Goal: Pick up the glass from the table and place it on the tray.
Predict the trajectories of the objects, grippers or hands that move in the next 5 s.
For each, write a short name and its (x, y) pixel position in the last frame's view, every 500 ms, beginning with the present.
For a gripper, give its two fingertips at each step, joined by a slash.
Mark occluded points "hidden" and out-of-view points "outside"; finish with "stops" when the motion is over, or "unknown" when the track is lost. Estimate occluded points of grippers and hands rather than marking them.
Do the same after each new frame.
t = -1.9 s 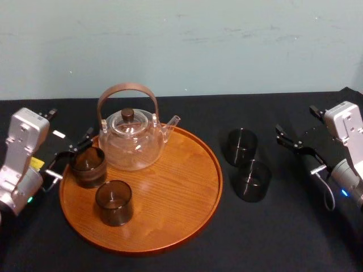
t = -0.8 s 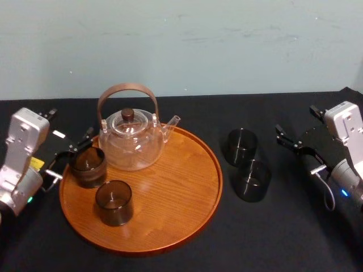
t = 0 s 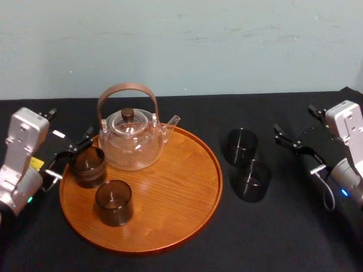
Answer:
robot's right gripper: (278, 124)/(309, 108) (267, 138)/(298, 119) (260, 152)/(291, 131) (255, 161)/(286, 139) (247, 171)/(277, 150) (248, 181)/(277, 162) (251, 187)/(280, 168) (250, 195)/(279, 177) (247, 192)/(275, 175) (241, 186)/(268, 169) (235, 180)/(260, 164)

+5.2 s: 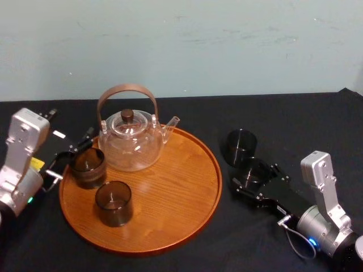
smoky brown glass cup: (252, 178) (252, 178) (252, 178) (232, 177) (212, 176) (192, 175) (167, 186) (156, 199) (154, 206) stops
robot's right gripper: (234, 179)/(260, 164) (234, 180)/(260, 164) (235, 179)/(259, 165) (235, 179)/(259, 165) (217, 170)/(240, 151) (171, 181)/(192, 158) (145, 194)/(166, 169) (138, 207)/(157, 182) (136, 214)/(155, 188) (136, 215)/(156, 187) (136, 213)/(157, 185)

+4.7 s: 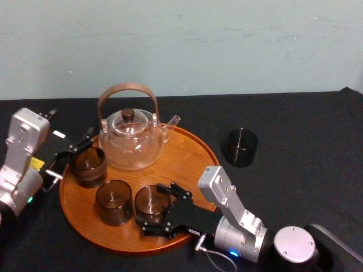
robot's right gripper: (136, 215)/(156, 187) (138, 205)/(159, 176) (149, 187)/(171, 156) (206, 170)/(232, 146) (250, 161)/(279, 144) (249, 154)/(276, 140) (240, 151)/(266, 137) (236, 150)/(261, 136) (234, 148)/(259, 134) (230, 148)/(255, 133) (229, 146)/(253, 132)

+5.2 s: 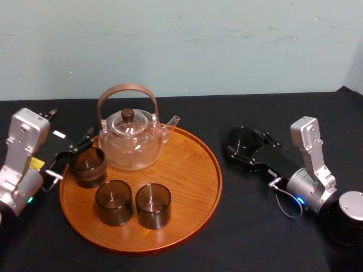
smoky brown glass cup: (243, 145) (243, 145) (243, 145) (243, 145) (242, 145) (242, 144) (241, 144) (228, 143) (206, 141) (185, 140) (177, 147)
robot's right gripper: (229, 147)/(253, 132) (230, 146)/(252, 133) (230, 146)/(252, 133) (230, 146)/(252, 133) (230, 146)/(252, 133) (230, 146)/(252, 133) (230, 146)/(252, 133) (219, 137)/(241, 122) (192, 133)/(213, 117) (170, 140)/(190, 123) (164, 149)/(183, 131)

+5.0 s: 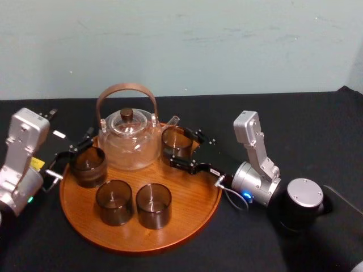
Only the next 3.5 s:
smoky brown glass cup: (177, 147) (173, 152) (172, 155) stops
robot's right gripper: (164, 149)/(183, 131) (160, 155)/(179, 137) (160, 158)/(178, 140) (159, 158)/(179, 139) (160, 156)/(181, 137) (163, 153)/(184, 133) (186, 142)/(209, 121) (243, 130)/(271, 115)

